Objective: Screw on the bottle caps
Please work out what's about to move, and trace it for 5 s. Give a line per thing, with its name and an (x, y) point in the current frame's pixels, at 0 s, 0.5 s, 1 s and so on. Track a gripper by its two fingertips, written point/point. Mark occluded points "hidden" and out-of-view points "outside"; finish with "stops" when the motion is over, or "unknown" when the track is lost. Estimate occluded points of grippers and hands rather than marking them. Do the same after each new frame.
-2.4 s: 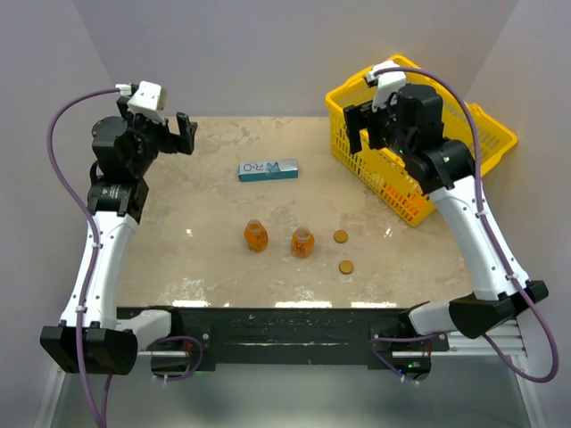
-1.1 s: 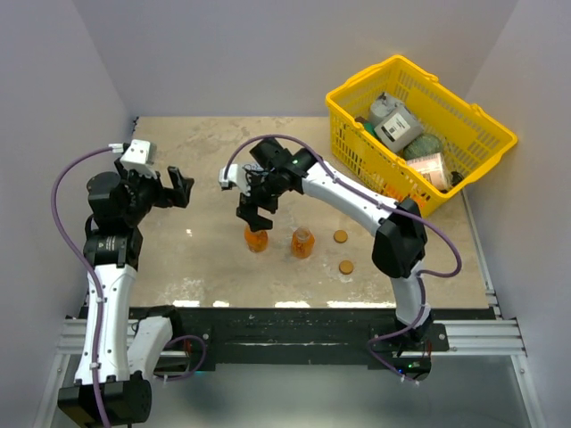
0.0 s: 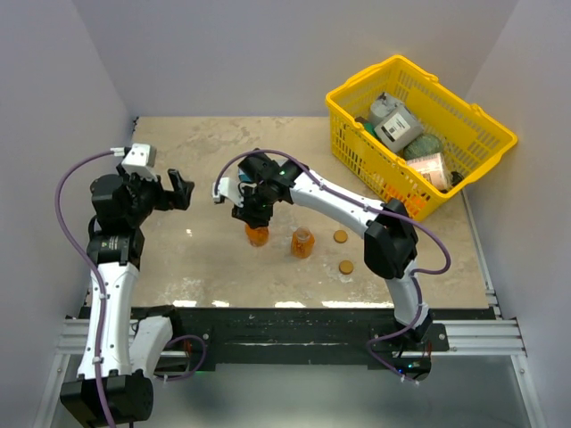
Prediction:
orange bottle: (257, 232) (257, 211) (256, 193) (255, 195) (254, 197) (250, 202) (242, 207) (238, 204) stops
robot's left gripper: (159, 178)/(192, 183) (212, 193)/(231, 219) (241, 193)/(253, 224) (256, 192)/(265, 224) (260, 195)/(266, 218) (250, 201)/(258, 223) (237, 203)/(248, 225) (233, 201)/(244, 222) stops
robot's right gripper: (253, 225)/(253, 214) (270, 190)/(271, 178) (266, 189)/(265, 174) (259, 193)/(258, 178) (255, 193)/(254, 179) (310, 172)/(318, 149) (352, 266)/(347, 245) (352, 274)/(342, 253) (349, 275)/(338, 256) stops

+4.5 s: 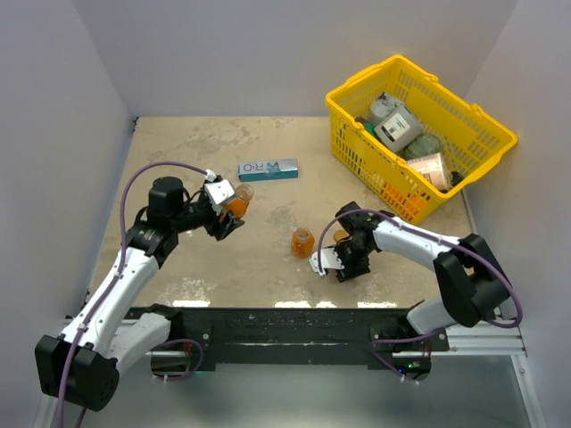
robot's right gripper: (350, 276)/(342, 261) (350, 273)/(341, 259) (349, 273)/(340, 263) (343, 257)/(343, 257) (336, 247)/(335, 242) (337, 246)/(334, 228) (346, 246)/(336, 228) (343, 241)/(332, 225) (345, 243)/(335, 226) (349, 244)/(339, 227) (347, 246)/(338, 230)

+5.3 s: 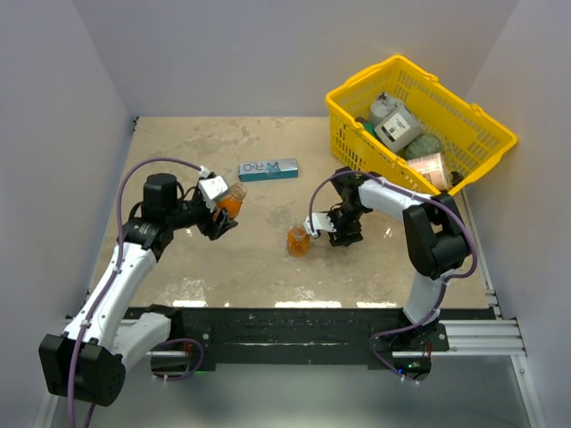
orange bottle: (230, 201) (230, 201) (234, 198) (246, 195) (272, 199) (274, 202) (274, 202) (277, 203) (278, 203) (273, 200) (270, 197)
gold bottle cap: hidden hidden hidden (337, 209) (310, 202) (298, 204) (297, 203) (298, 205) (298, 206) hidden (286, 201)
robot's left gripper: (225, 203)/(237, 222) (225, 203)/(237, 222) (225, 204)/(237, 223) (239, 184)/(242, 208) (272, 185)/(267, 211) (273, 187)/(267, 213) (274, 188)/(269, 215) (273, 189)/(268, 216) (274, 188)/(269, 215) (267, 188)/(265, 215) (261, 186)/(262, 213)
robot's right gripper: (346, 245)/(338, 230) (344, 245)/(337, 230) (341, 242)/(337, 233) (341, 205)/(341, 191) (310, 211)/(308, 194) (303, 210)/(301, 194) (297, 209)/(295, 193) (298, 212)/(295, 197) (297, 212)/(294, 197) (290, 209)/(288, 194) (284, 210)/(284, 194)

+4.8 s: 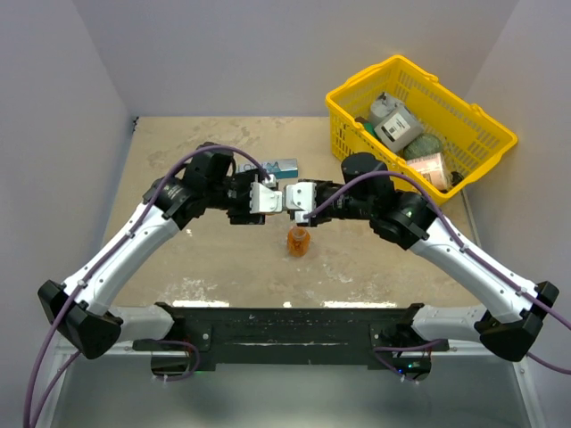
orange bottle: (270, 199) (268, 195) (259, 189) (250, 170) (243, 167) (246, 167) (258, 181) (273, 201) (281, 213) stops
gold bottle cap: hidden (285, 199) (275, 192) (268, 173) (263, 169) (265, 167) (275, 180) (289, 200) (296, 211) (295, 212) (292, 214)
robot's left gripper: (264, 188)/(263, 215) (259, 181)/(262, 208) (246, 172)/(255, 197) (232, 145)/(244, 164) (223, 144)/(234, 156) (221, 142)/(232, 155) (228, 171)/(239, 191) (278, 189)/(277, 216) (279, 205)/(275, 231) stops
robot's right gripper: (287, 210)/(287, 194) (280, 205)/(283, 190) (269, 199)/(274, 184) (262, 179)/(269, 166) (261, 171)/(267, 163) (262, 165)/(267, 159) (288, 121)/(302, 102) (317, 198)/(316, 164) (310, 228)/(299, 197) (299, 224)/(289, 198) (292, 223)/(284, 207)

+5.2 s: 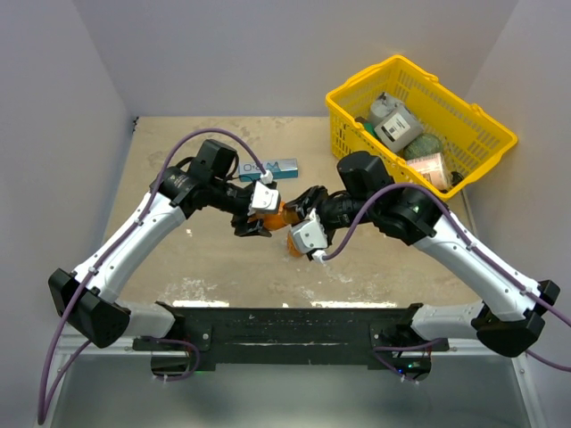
orange bottle: (277, 215) (268, 196) (260, 184) (254, 179) (256, 183) (281, 207) (279, 213) (273, 209) (263, 192) (261, 183) (256, 169)
gold bottle cap: (291, 214) (282, 198) (275, 187) (270, 181) (270, 182) (294, 205) (292, 211) (285, 208) (275, 193) (273, 182) (269, 164)
robot's left gripper: (277, 208)/(272, 234) (262, 183)/(264, 211) (244, 159)/(253, 181) (233, 156)/(241, 173) (245, 168)/(252, 194) (278, 202)/(275, 229) (277, 206)/(274, 232) (276, 204)/(273, 231) (254, 181)/(262, 206) (252, 173)/(263, 198) (243, 158)/(258, 181)
robot's right gripper: (291, 222)/(284, 207) (275, 207)/(274, 189) (272, 197)/(276, 182) (267, 194)/(273, 181) (308, 194)/(313, 161) (303, 224)/(295, 191) (293, 226)/(285, 202) (288, 221)/(281, 204) (267, 201)/(268, 184) (265, 191)/(268, 172) (277, 195)/(283, 174)

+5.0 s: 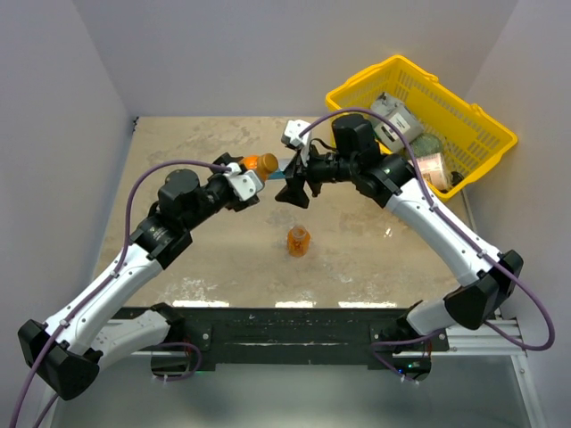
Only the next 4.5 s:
orange bottle: (256, 168) (258, 170) (260, 173) (263, 169) (285, 178) (317, 198) (319, 198) (317, 199) (315, 201) hidden
gold bottle cap: (269, 162) (269, 163) (271, 164) (274, 158) (277, 154) hidden hidden hidden (315, 190) hidden
robot's left gripper: (242, 158)/(258, 181) (247, 162)/(263, 185) (252, 164)/(267, 188) (253, 162)/(268, 186) (236, 184)/(258, 213) (220, 181)/(245, 205) stops
robot's right gripper: (276, 198)/(283, 174) (269, 186)/(279, 154) (262, 173)/(269, 152) (262, 169)/(267, 156) (297, 167)/(305, 156) (312, 188)/(319, 179) (313, 193)/(321, 185) (309, 193)/(323, 180) (307, 194)/(324, 177) (292, 197)/(304, 166)

